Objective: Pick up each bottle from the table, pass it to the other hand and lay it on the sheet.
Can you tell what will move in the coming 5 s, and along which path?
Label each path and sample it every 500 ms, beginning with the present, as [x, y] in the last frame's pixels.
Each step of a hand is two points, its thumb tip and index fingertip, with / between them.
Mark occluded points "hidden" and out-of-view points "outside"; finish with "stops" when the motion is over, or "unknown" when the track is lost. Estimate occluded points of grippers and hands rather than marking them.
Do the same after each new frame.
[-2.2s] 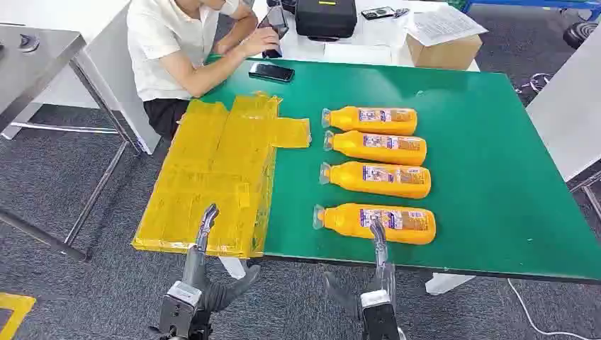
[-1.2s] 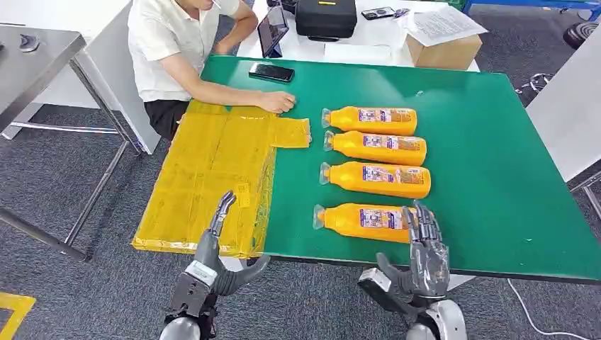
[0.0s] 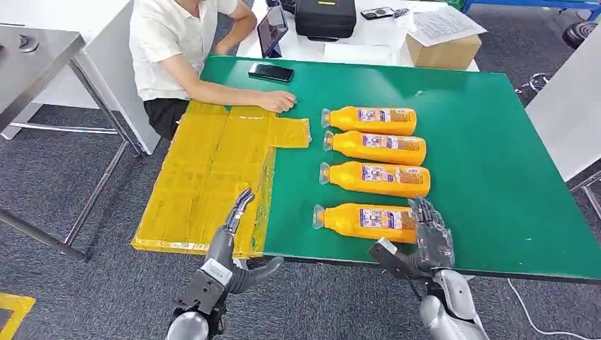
orange detergent bottle: [377, 223] [377, 221] [376, 211] [372, 205] [342, 203] [310, 205] [281, 216] [267, 225] [263, 224] [261, 224] [224, 212]
left robot hand: [281, 259]/[251, 190] [284, 259]/[255, 187] [285, 257]/[255, 185] [284, 255]/[255, 186] [281, 254]/[255, 196] [284, 253]/[258, 203] [288, 250]/[259, 200] [284, 240]/[259, 193] [281, 233]/[266, 188] [283, 231]/[260, 191] [240, 204]/[205, 177]
right robot hand: [392, 244]/[411, 199] [389, 239]/[409, 195] [390, 233]/[407, 196] [387, 233]/[403, 197] [356, 238]/[370, 198] [324, 245]/[337, 204] [294, 257]/[306, 216] [278, 265]/[287, 223] [272, 265]/[281, 220] [269, 269]/[280, 215] [270, 270]/[300, 208]

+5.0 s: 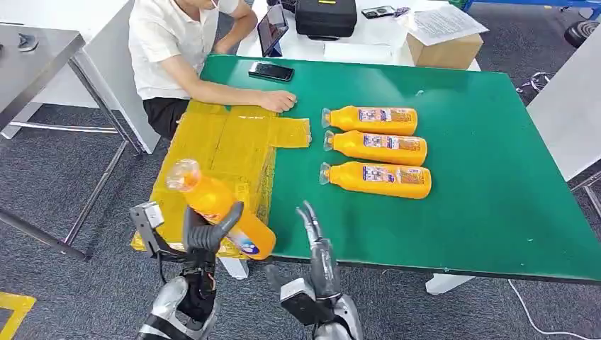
orange detergent bottle: [224, 212] [197, 183] [230, 189] [238, 193] [242, 194] [244, 201] [244, 202] [244, 202] [244, 202] [243, 167] [240, 110]
orange detergent bottle: [377, 179] [377, 179] [377, 179] [377, 179] [377, 179] [377, 179] [381, 190] [386, 204] [391, 210] [389, 209] [387, 204]
left robot hand: [240, 204]/[205, 177] [226, 195]/[191, 162] [253, 207]/[250, 168] [256, 216]/[262, 172] [258, 224]/[268, 171] [269, 222]/[281, 167] [286, 229]/[282, 164] [304, 239]/[280, 161] [315, 259]/[294, 178] [319, 263]/[298, 181] [320, 263]/[300, 181]
right robot hand: [270, 270]/[300, 208] [379, 243]/[409, 191] [419, 238]/[447, 193] [421, 237]/[442, 194] [416, 235]/[434, 194] [410, 235]/[433, 186] [384, 244]/[411, 190] [354, 255]/[383, 198] [403, 239]/[435, 197] [404, 235]/[427, 192] [398, 226]/[416, 186]
human hand on the left: [289, 94]/[297, 100] [291, 94]/[299, 100] [289, 94]/[296, 100] [289, 94]/[297, 100] [289, 94]/[297, 100] [288, 94]/[296, 100] [310, 135]/[315, 145] [338, 186]/[339, 202] [319, 187]/[316, 204] [280, 151]/[272, 167] [273, 98]/[269, 107]

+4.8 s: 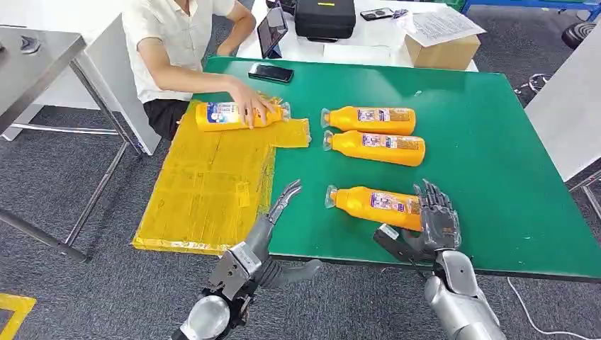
orange detergent bottle: [240, 115] [238, 103] stops
orange detergent bottle: [387, 208] [387, 199] [383, 194] [359, 192] [334, 191] [305, 191] [276, 191] [266, 194] [265, 195] [216, 180] [207, 182]
left robot hand: [320, 264]/[300, 181] [320, 262]/[300, 181] [315, 255]/[292, 178] [289, 232]/[255, 174] [274, 227]/[243, 185] [278, 222]/[245, 182] [281, 217]/[246, 179] [286, 215]/[250, 181] [285, 211]/[246, 181] [239, 187]/[195, 165] [228, 192]/[206, 157]
right robot hand: [399, 230]/[417, 186] [395, 219]/[416, 187] [393, 219]/[412, 190] [373, 233]/[387, 196] [338, 233]/[358, 192] [309, 236]/[329, 195] [281, 239]/[300, 197] [266, 246]/[288, 205] [261, 255]/[285, 200] [252, 260]/[266, 197] [281, 256]/[298, 210]
human hand on the left: [274, 107]/[265, 119] [270, 85]/[276, 88] [280, 79]/[287, 85] [281, 87]/[288, 93] [284, 83]/[290, 90] stops

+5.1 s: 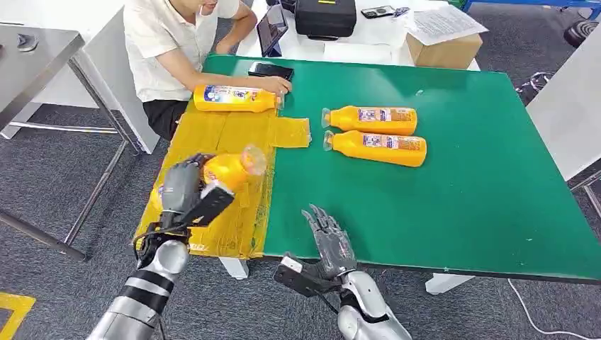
orange detergent bottle: [205, 182] [226, 198] [230, 201] [230, 201] [230, 201] [230, 201] [231, 178] [232, 122] stops
orange detergent bottle: [377, 147] [377, 147] [377, 147] [377, 147] [385, 168] [398, 201] [398, 199] [396, 191] [396, 191] [334, 191] [279, 193]
left robot hand: [225, 193]/[208, 156] [244, 220]/[245, 172] [252, 216]/[233, 156] [251, 201]/[191, 135] [226, 203]/[156, 144] [229, 208]/[171, 152] [230, 205]/[172, 149] [233, 197]/[174, 141] [238, 198]/[179, 141] [263, 221]/[226, 172] [282, 237]/[260, 193]
right robot hand: [286, 255]/[304, 212] [280, 252]/[291, 206] [283, 255]/[298, 204] [299, 258]/[324, 203] [365, 241]/[390, 193] [410, 230]/[436, 185] [409, 224]/[434, 183] [403, 210]/[424, 183] [408, 212]/[428, 186] [341, 224]/[361, 191] [284, 236]/[303, 197]
human hand on the left: [285, 82]/[292, 88] [285, 82]/[292, 88] [283, 56]/[290, 62] [294, 49]/[300, 57] [344, 152]/[340, 166] [345, 178]/[339, 190] [313, 155]/[308, 168] [256, 118]/[249, 133] [262, 50]/[270, 52] [274, 62]/[281, 66] [284, 72]/[290, 77]

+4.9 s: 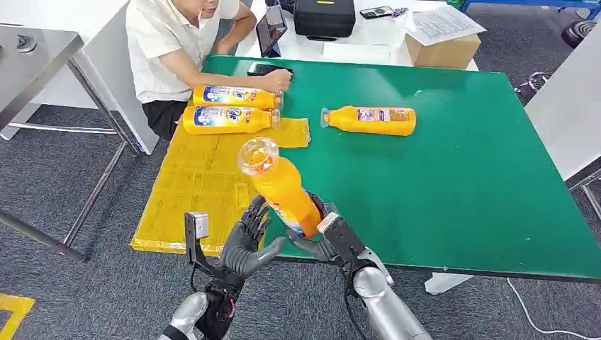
orange detergent bottle: [285, 191] [256, 205] [258, 211] [259, 209] [219, 193] [185, 183] [215, 204] [247, 208] [254, 211] stops
orange detergent bottle: [371, 120] [371, 120] [371, 120] [371, 120] [371, 120] [371, 120] [371, 120] [371, 120] [371, 120] [371, 120] [382, 175]
left robot hand: [284, 239]/[263, 197] [277, 227]/[247, 178] [279, 228]/[246, 183] [279, 224]/[243, 182] [245, 197]/[199, 171] [216, 188]/[166, 160] [231, 221]/[230, 182] [255, 236]/[269, 188] [268, 239]/[280, 184] [279, 219]/[275, 156] [280, 227]/[224, 147]
right robot hand: [288, 233]/[308, 194] [267, 249]/[282, 208] [267, 253]/[282, 212] [266, 251]/[285, 212] [256, 263]/[269, 202] [331, 225]/[372, 177] [393, 221]/[424, 178] [367, 219]/[389, 175] [360, 222]/[378, 178] [338, 224]/[378, 182] [343, 239]/[373, 191]
human hand on the left: [284, 72]/[290, 77] [284, 73]/[291, 78] [285, 73]/[291, 78] [285, 73]/[291, 78] [285, 73]/[291, 78] [288, 73]/[295, 78] [285, 73]/[292, 78] [285, 73]/[292, 78] [284, 70]/[290, 75] [328, 97]/[334, 102] [349, 164]/[342, 176]

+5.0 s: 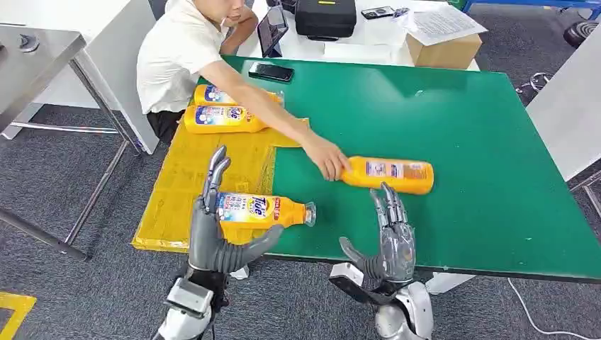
orange detergent bottle: [254, 211] [254, 211] [235, 174] [221, 143] stops
orange detergent bottle: [382, 175] [383, 206] [381, 203] [378, 201] [378, 200] [378, 198] [381, 196] [348, 192] [314, 187] [288, 195] [272, 209]
left robot hand: [280, 227]/[224, 147] [270, 247]/[220, 162] [271, 241]/[221, 157] [273, 236]/[222, 153] [275, 235]/[226, 152] [280, 234]/[236, 153] [286, 233]/[248, 153] [287, 237]/[255, 168] [288, 242]/[263, 184] [287, 236]/[256, 187] [285, 226]/[243, 183]
right robot hand: [343, 239]/[373, 191] [419, 239]/[439, 193] [410, 231]/[424, 184] [401, 225]/[409, 177] [394, 221]/[402, 176] [391, 216]/[404, 181] [394, 218]/[411, 187] [357, 223]/[376, 188] [320, 229]/[340, 188] [293, 242]/[313, 200] [276, 257]/[296, 215]
human hand on the left: [349, 164]/[342, 176] [344, 181]/[339, 199] [299, 160]/[291, 173] [264, 128]/[257, 135] [270, 73]/[279, 72] [284, 81]/[291, 86] [289, 85]/[297, 91] [288, 83]/[296, 89] stops

